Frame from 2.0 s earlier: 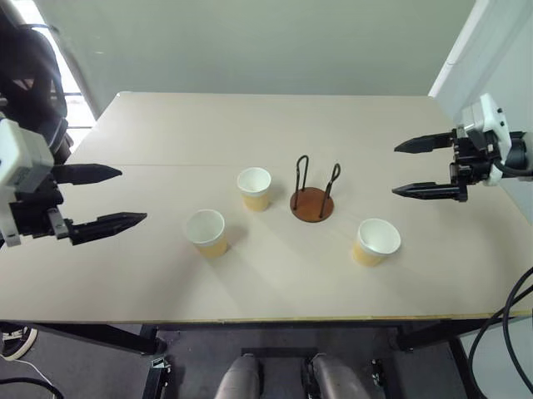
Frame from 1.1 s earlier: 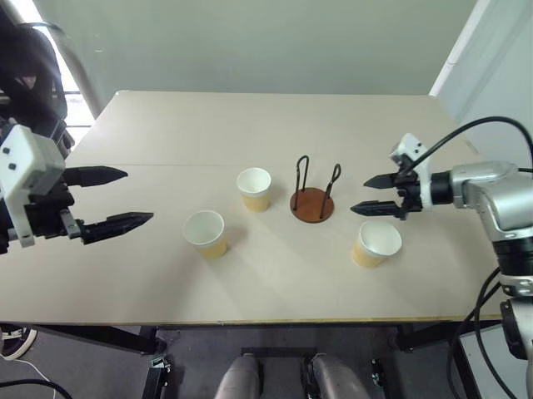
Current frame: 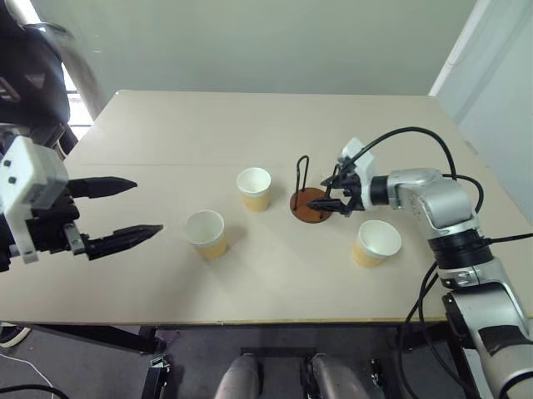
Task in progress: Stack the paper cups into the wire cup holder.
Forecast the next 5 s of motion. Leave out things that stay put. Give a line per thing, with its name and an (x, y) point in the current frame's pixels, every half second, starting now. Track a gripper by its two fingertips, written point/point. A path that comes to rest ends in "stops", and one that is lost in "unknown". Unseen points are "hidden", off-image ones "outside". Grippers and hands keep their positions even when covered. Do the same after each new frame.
wire cup holder with wooden base: (313, 194) (311, 194) (300, 218) (292, 236) (289, 242) (286, 248) stops
yellow and white paper cup: (376, 243) (376, 243) (374, 243) (374, 243) (374, 243) (374, 243) (374, 243) (376, 245) (374, 244) (375, 244) (368, 226)
left gripper: (137, 185)/(163, 226) (142, 197)/(164, 239) (144, 195)/(165, 238) (148, 191)/(167, 235) (149, 190)/(168, 234) (151, 190)/(170, 233) (156, 185)/(174, 227) (186, 207)/(191, 256) (189, 224)/(193, 272) (180, 223)/(187, 270) (170, 219)/(177, 268)
right gripper: (320, 185)/(306, 204) (312, 190)/(311, 193) (307, 214)/(306, 218) (300, 230)/(300, 241) (298, 234)/(300, 255) (297, 238)/(300, 270) (334, 207)/(339, 249) (379, 209)/(388, 256) (368, 236)/(378, 280) (369, 246)/(375, 273) (372, 230)/(369, 241)

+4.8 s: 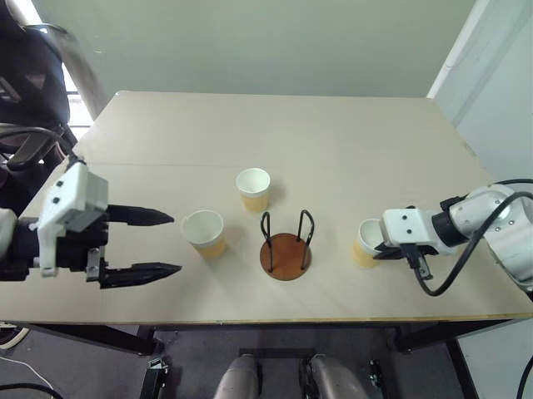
yellow and white paper cup: (376, 244) (356, 199) (315, 192) (289, 206) (288, 211) (286, 213) (284, 214) (283, 228) (283, 238) stops
left gripper: (175, 219)/(182, 267) (163, 219)/(169, 270) (155, 232)/(163, 284) (151, 238)/(162, 292) (149, 233)/(161, 290) (146, 228)/(158, 287) (142, 224)/(155, 284) (141, 226)/(155, 284) (161, 216)/(170, 266) (199, 219)/(197, 262) (212, 233)/(210, 244)
right gripper: (374, 249)/(372, 258) (369, 202)/(363, 215) (334, 194)/(329, 208) (305, 207)/(303, 220) (302, 212)/(300, 224) (297, 215)/(296, 227) (294, 215)/(294, 227) (290, 205)/(305, 235) (339, 162)/(355, 211) (376, 146)/(385, 200) (394, 155)/(396, 209)

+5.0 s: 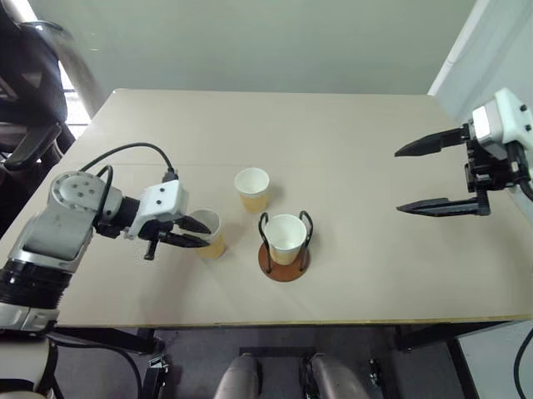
wire cup holder with wooden base: (286, 249) (286, 249) (292, 249) (299, 250) (304, 252) (305, 252) (305, 252) (305, 252) (307, 251) stops
yellow and white paper cup: (286, 238) (286, 238) (293, 238) (301, 239) (306, 241) (306, 241) (306, 241) (307, 241) (308, 241) stops
yellow and white paper cup: (203, 234) (206, 234) (249, 161) (289, 171) (309, 192) (314, 207) (312, 212) (311, 221) (310, 230) (314, 234) (314, 234)
yellow and white paper cup: (253, 189) (253, 189) (260, 190) (268, 191) (272, 193) stops
left gripper: (212, 233)/(210, 244) (210, 237)/(212, 244) (245, 162)/(250, 174) (286, 174)/(287, 185) (305, 196)/(305, 206) (309, 212)/(309, 222) (308, 217)/(307, 227) (304, 211)/(298, 226) (277, 174)/(268, 204) (271, 174)/(264, 201) (271, 190)/(270, 201)
right gripper: (394, 155)/(396, 209) (401, 156)/(401, 210) (440, 155)/(439, 213) (467, 174)/(459, 234) (479, 196)/(467, 257) (483, 202)/(469, 265) (486, 206)/(470, 268) (485, 206)/(469, 267) (476, 198)/(462, 256) (470, 192)/(457, 249) (467, 195)/(455, 253)

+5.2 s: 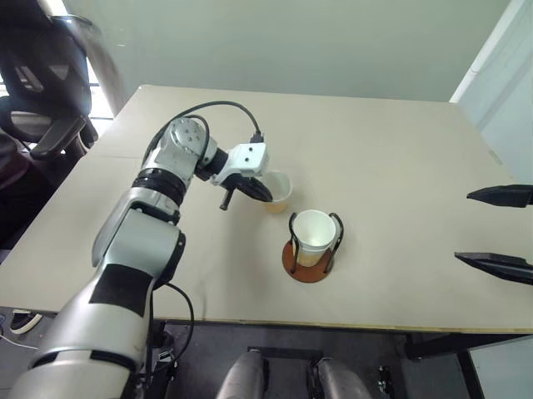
yellow and white paper cup: (276, 191) (272, 190) (277, 190) (277, 190) (274, 189) (277, 149) (305, 132) (323, 198) (312, 209) (310, 218) (310, 229)
left gripper: (272, 196)/(272, 201) (265, 195)/(266, 200) (266, 191)/(268, 195) (272, 176)/(268, 194) (274, 189)/(271, 204) (274, 155)/(278, 165) (295, 134)/(300, 151) (309, 197)/(309, 213) (303, 209)/(298, 222) (307, 217)/(295, 227) (325, 204)/(287, 234)
right gripper: (466, 196)/(454, 254) (471, 193)/(458, 251) (471, 194)/(457, 251) (470, 194)/(457, 251) (471, 196)/(457, 253) (476, 198)/(462, 256) (490, 201)/(478, 262) (504, 208)/(491, 271) (502, 212)/(486, 274) stops

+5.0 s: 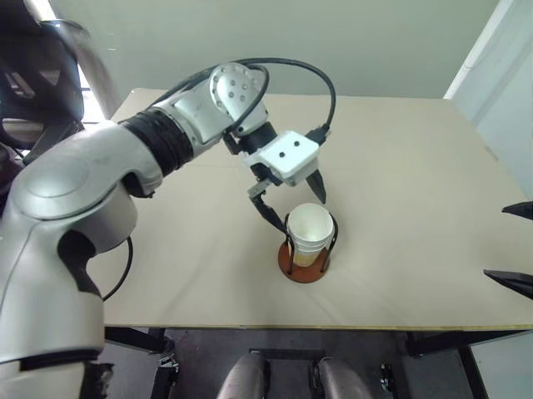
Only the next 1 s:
wire cup holder with wooden base: (306, 250) (300, 252) (297, 254)
yellow and white paper cup: (307, 240) (301, 242) (297, 244)
yellow and white paper cup: (309, 235) (301, 237) (297, 239)
yellow and white paper cup: (310, 229) (302, 230) (298, 233)
left gripper: (325, 204)/(287, 234) (322, 92)/(301, 148) (127, 133)/(151, 169)
right gripper: (501, 210)/(483, 272) (482, 192)/(471, 254) (416, 148)/(417, 200)

